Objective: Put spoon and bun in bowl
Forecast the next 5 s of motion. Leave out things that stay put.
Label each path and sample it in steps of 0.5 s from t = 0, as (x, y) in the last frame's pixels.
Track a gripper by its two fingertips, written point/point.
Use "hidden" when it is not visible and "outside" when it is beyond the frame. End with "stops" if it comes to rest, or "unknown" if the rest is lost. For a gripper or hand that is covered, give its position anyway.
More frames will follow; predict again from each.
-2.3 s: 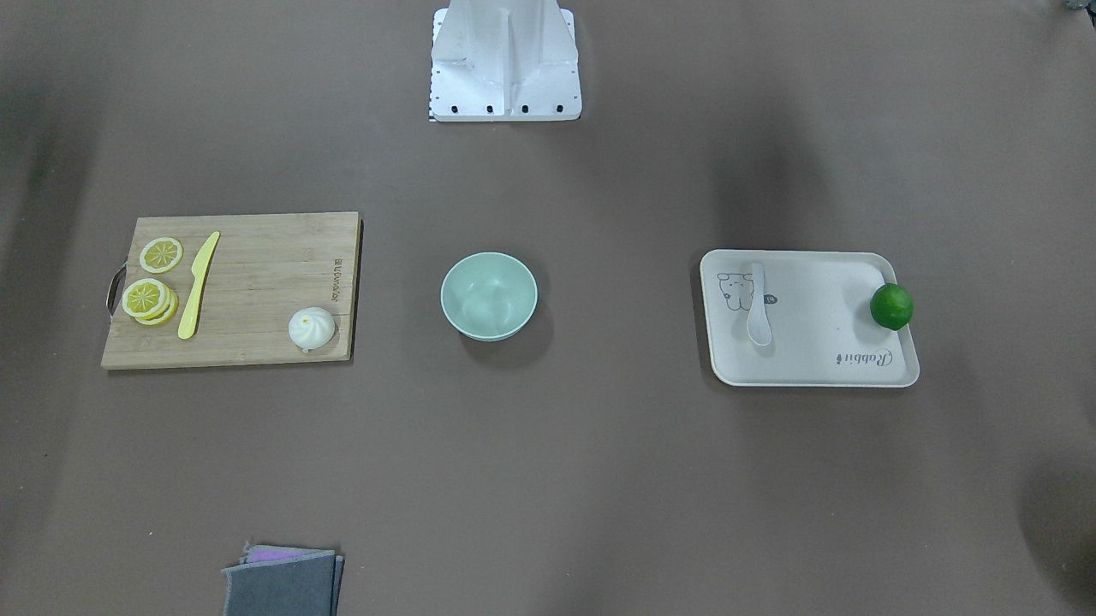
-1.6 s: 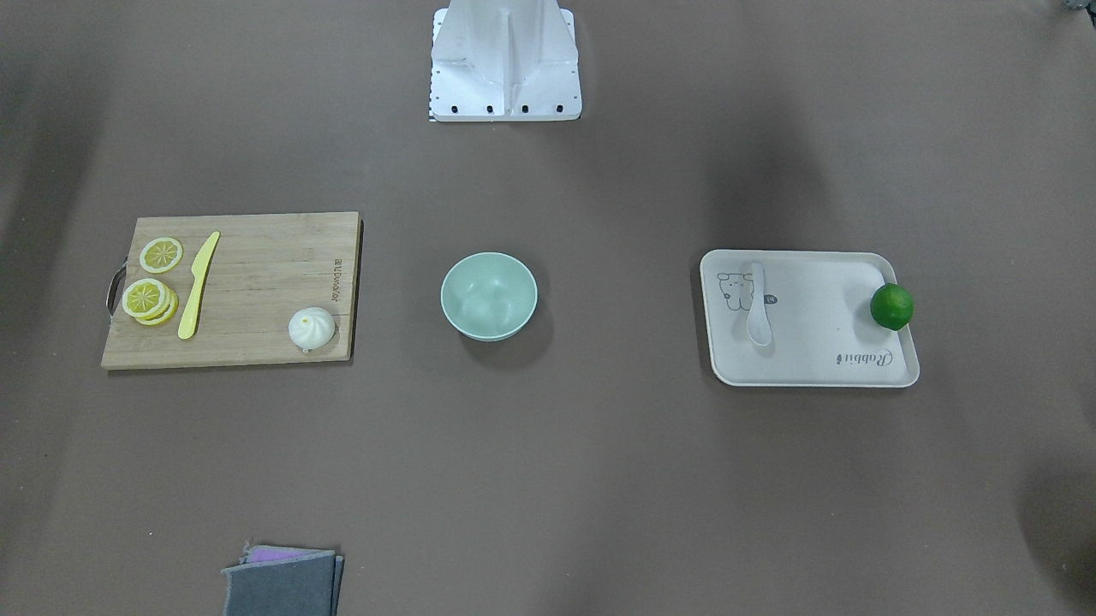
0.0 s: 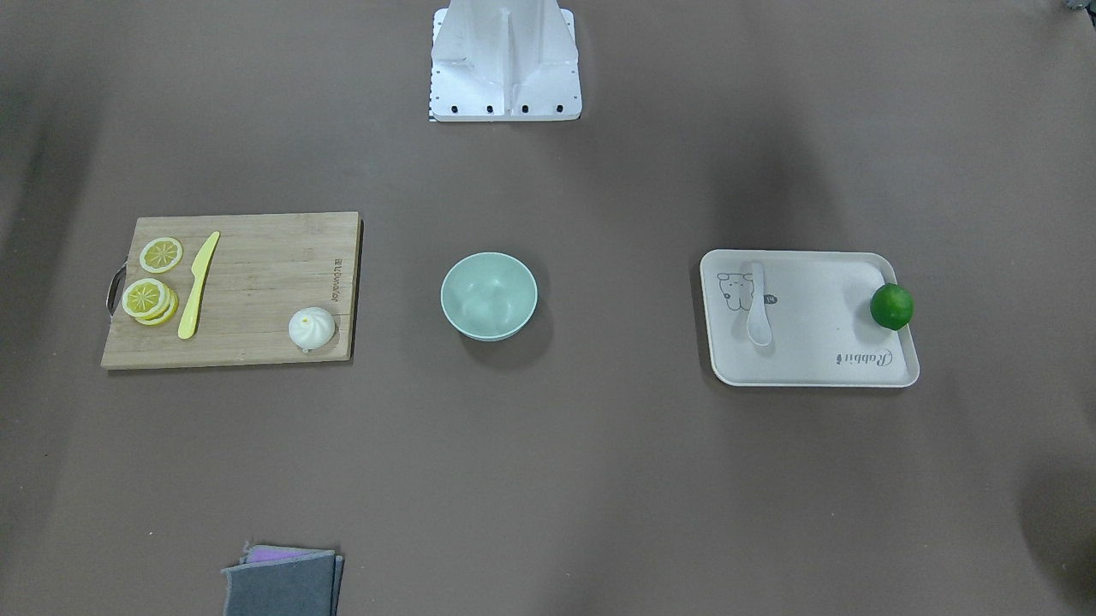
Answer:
robot's left gripper: outside outside outside outside outside outside (1090, 246)/(1023, 228) (941, 279)/(877, 265) (808, 286)/(750, 277) (793, 290)/(737, 283) (779, 292)/(729, 287)

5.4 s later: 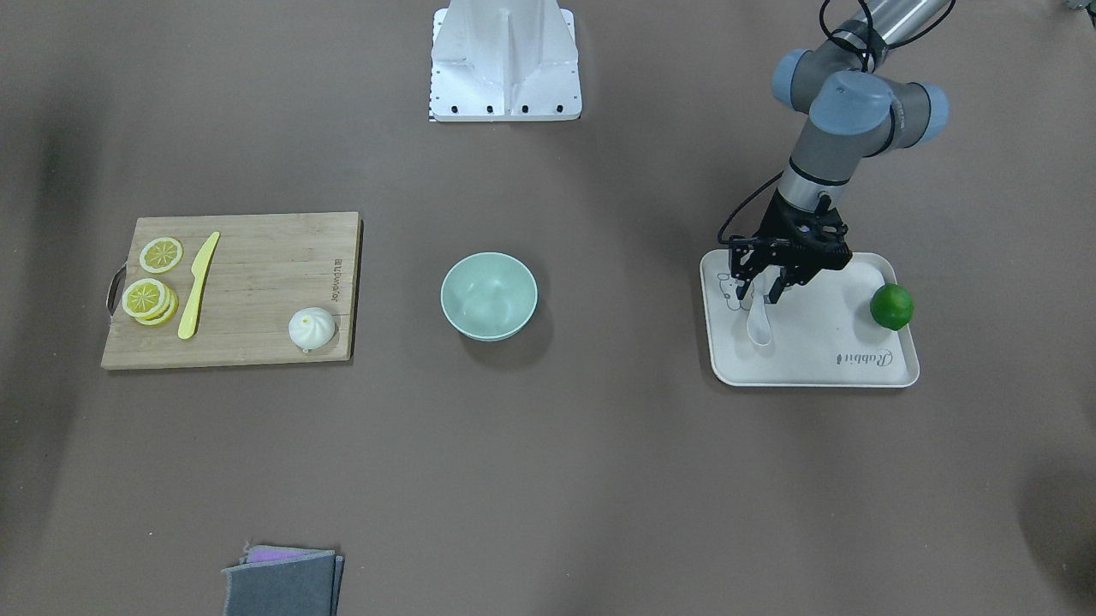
white spoon: (759, 308) (739, 302) (720, 296) (692, 290) (620, 287) (579, 274) (538, 262) (497, 249) (493, 249) (494, 255) (496, 277)
white bun: (312, 329) (312, 329) (312, 329) (312, 329) (312, 329) (312, 329) (312, 329) (312, 329) (313, 328) (319, 326) (345, 324)
robot's left gripper: (772, 296)/(739, 292) (766, 294)/(748, 293) (750, 282)/(740, 280) (687, 274)/(676, 272) (605, 263)/(594, 262) (546, 245)/(535, 243) (525, 241)/(514, 239) (502, 237)/(491, 235) (498, 237)/(487, 236) (501, 239)/(488, 237) (515, 233)/(461, 223)
robot's right gripper: outside outside outside (57, 250)/outside (247, 280)/(182, 286) (318, 305)/(256, 307) (326, 322)/(268, 322) (319, 329)/(274, 328) (319, 330)/(288, 329) (314, 329)/(305, 329) (326, 331)/(319, 330)

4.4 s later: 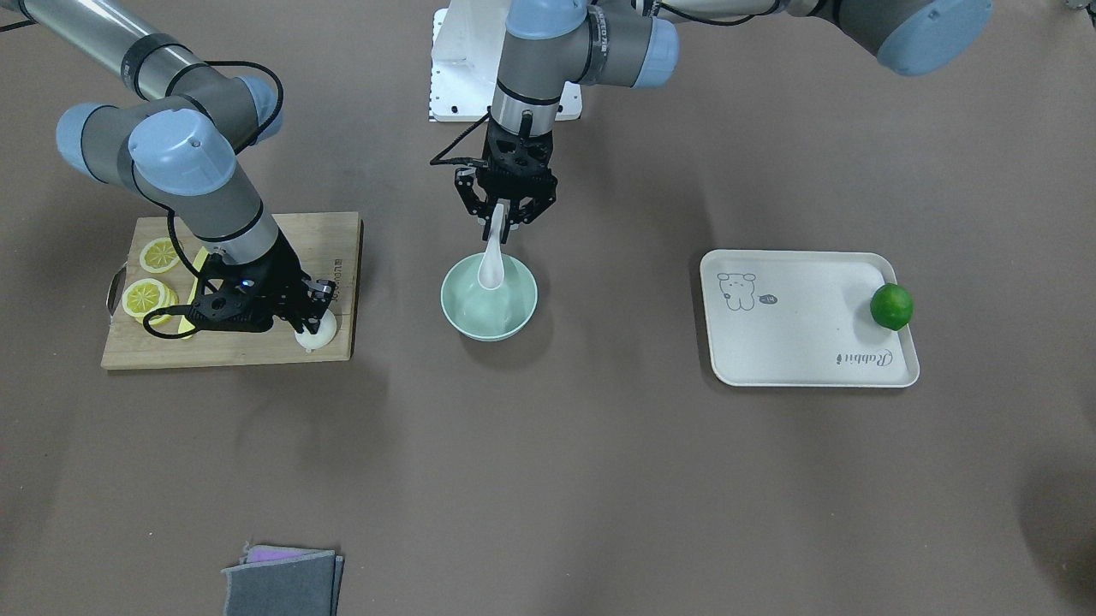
white spoon: (493, 250) (495, 272) (497, 287) stops
white bun: (313, 327) (340, 325) (376, 321) (435, 312) (482, 305) (495, 311) stops
robot's left gripper: (500, 239)/(489, 237) (510, 234)/(465, 226) (565, 258)/(498, 245) (750, 286)/(677, 273) (923, 300)/(840, 287) (1047, 304)/(955, 291) outside outside outside outside outside
robot's right gripper: (316, 330)/(301, 329) (318, 332)/(312, 332) (371, 322)/(365, 322) (432, 316)/(427, 316) (483, 296)/(477, 296) (513, 289)/(457, 290) (358, 262)/(281, 274) (41, 269)/outside outside outside outside

